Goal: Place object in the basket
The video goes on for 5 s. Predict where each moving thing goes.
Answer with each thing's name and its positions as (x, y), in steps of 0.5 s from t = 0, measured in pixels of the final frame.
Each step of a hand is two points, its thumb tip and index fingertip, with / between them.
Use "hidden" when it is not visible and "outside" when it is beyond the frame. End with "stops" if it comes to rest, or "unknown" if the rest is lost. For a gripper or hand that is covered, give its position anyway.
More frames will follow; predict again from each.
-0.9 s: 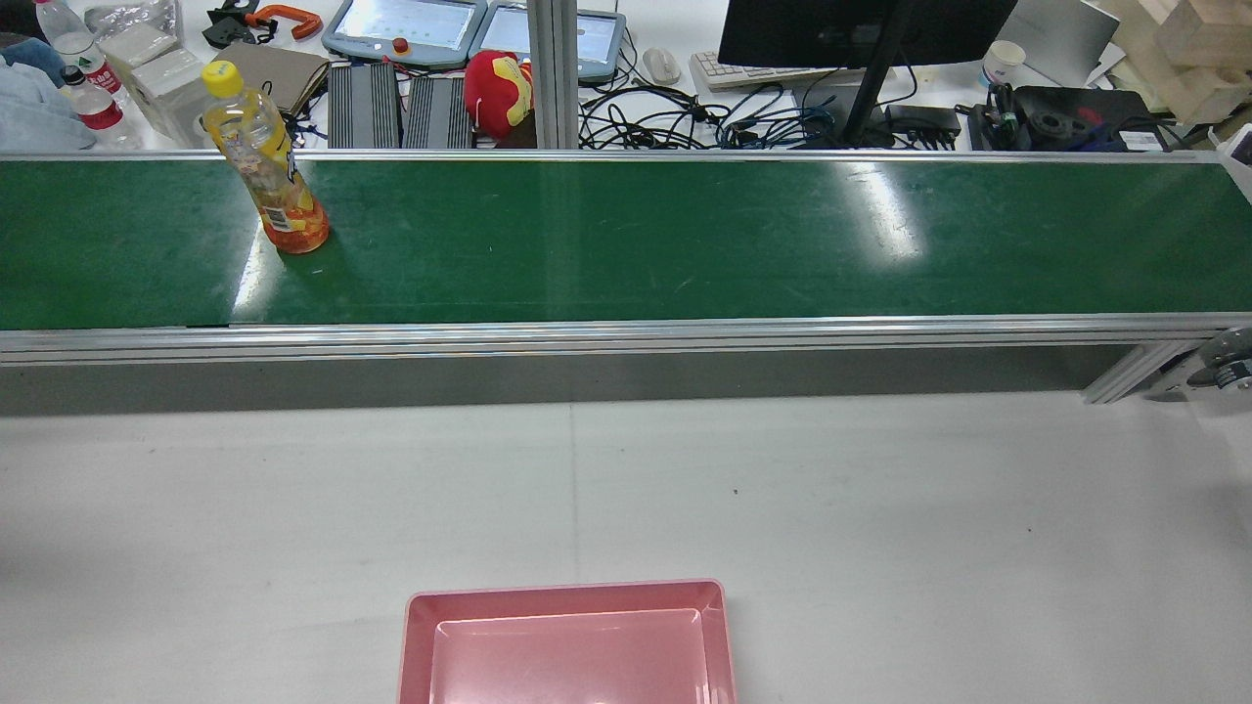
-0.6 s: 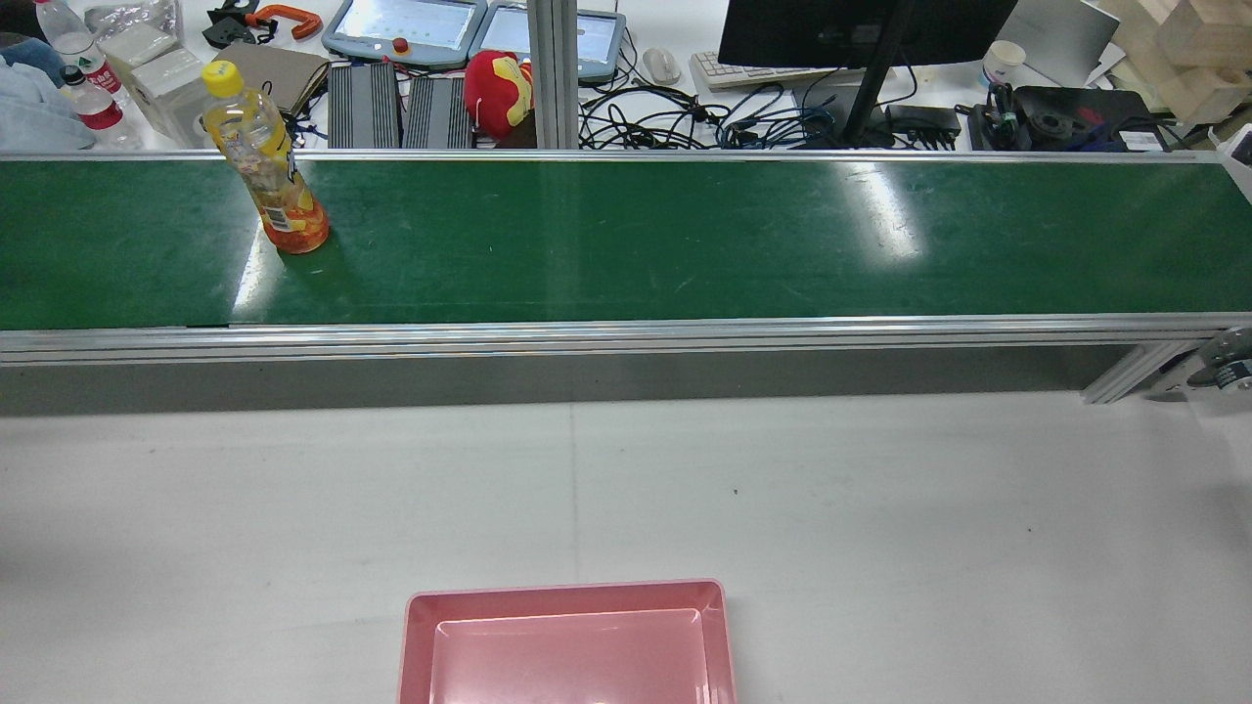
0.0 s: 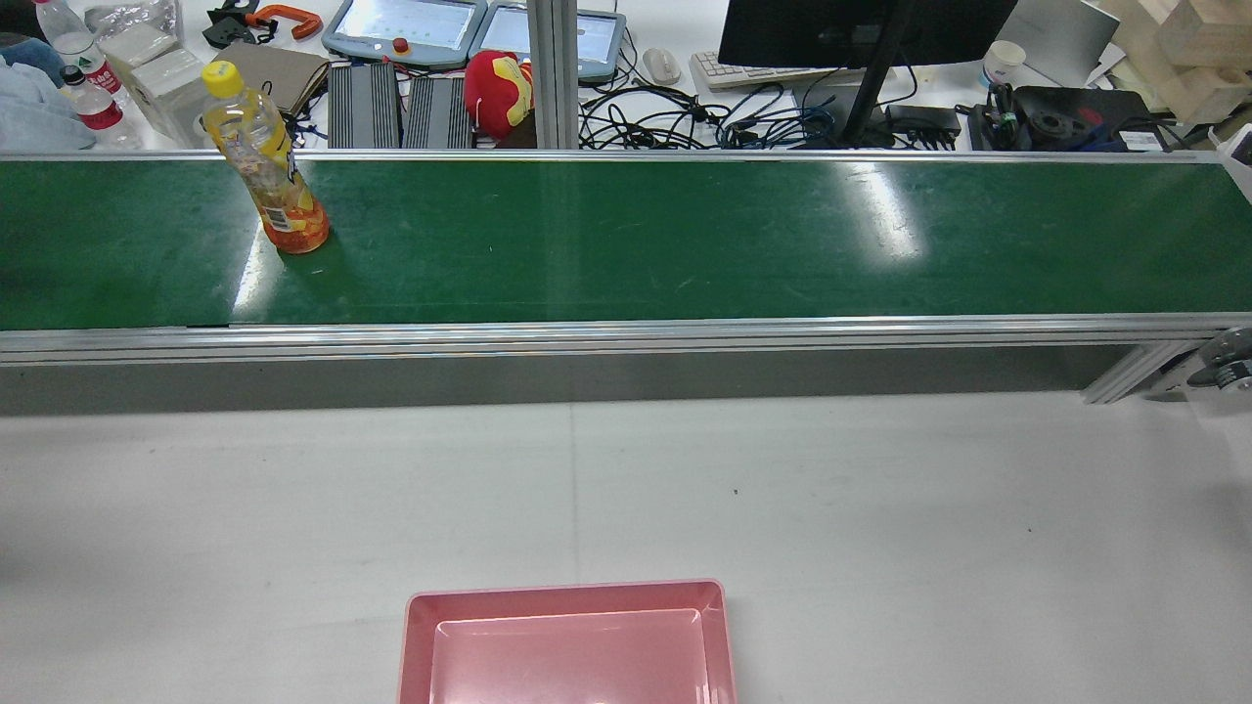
plastic drink bottle with yellow cap: (268, 164) (268, 164) (268, 164) (268, 164) (270, 164) (273, 163) (280, 162) (312, 161) (411, 266) (530, 407) (602, 535)
five-fingered robot hand: outside (100, 213)/(96, 27) (138, 213)/(128, 36) (202, 219)/(193, 51) (250, 217)/(247, 64) (291, 212)/(295, 77) (306, 169)/(320, 117) (339, 154)/(357, 126) (442, 270)/(463, 236) (565, 424)/(591, 384) (641, 563)/(670, 520)

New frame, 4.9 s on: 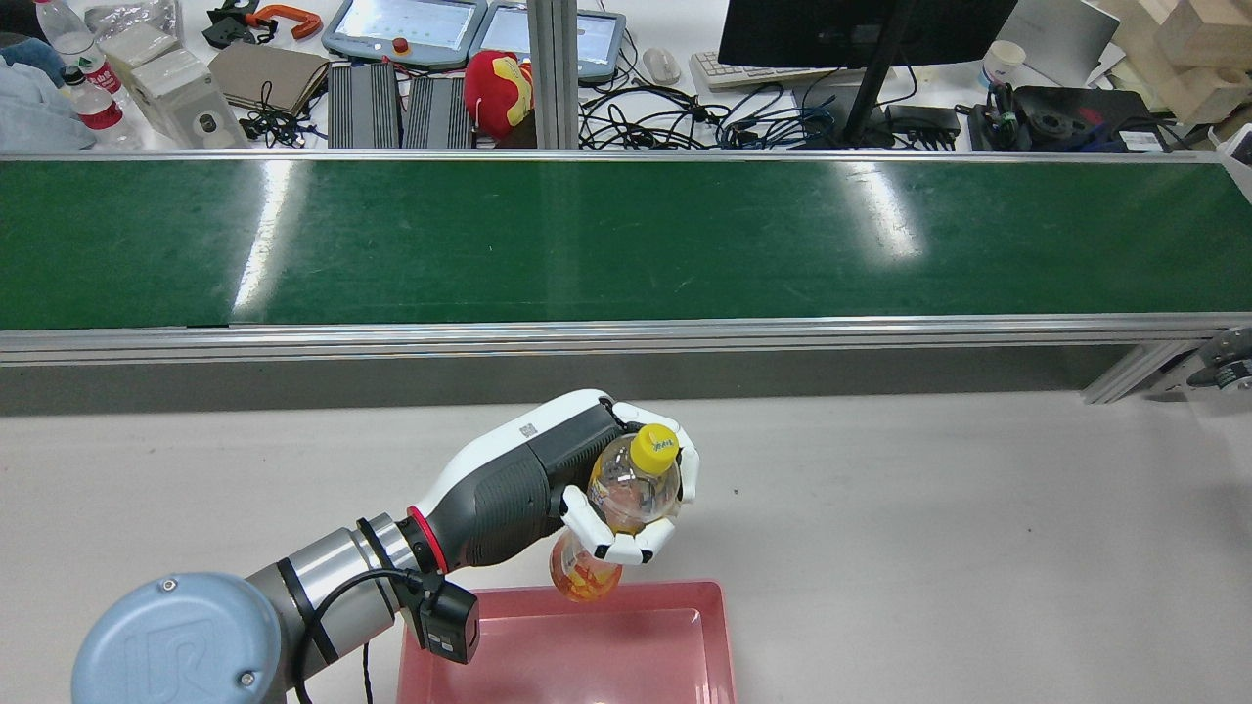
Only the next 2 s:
plastic drink bottle with yellow cap: (618, 512) (554, 602) (503, 659) (489, 655) (472, 663)
five-fingered robot hand: (657, 540)/(687, 495) (592, 634)/(621, 596) (538, 690)/(565, 663) (520, 696)/(599, 575) (448, 702)/(587, 520)

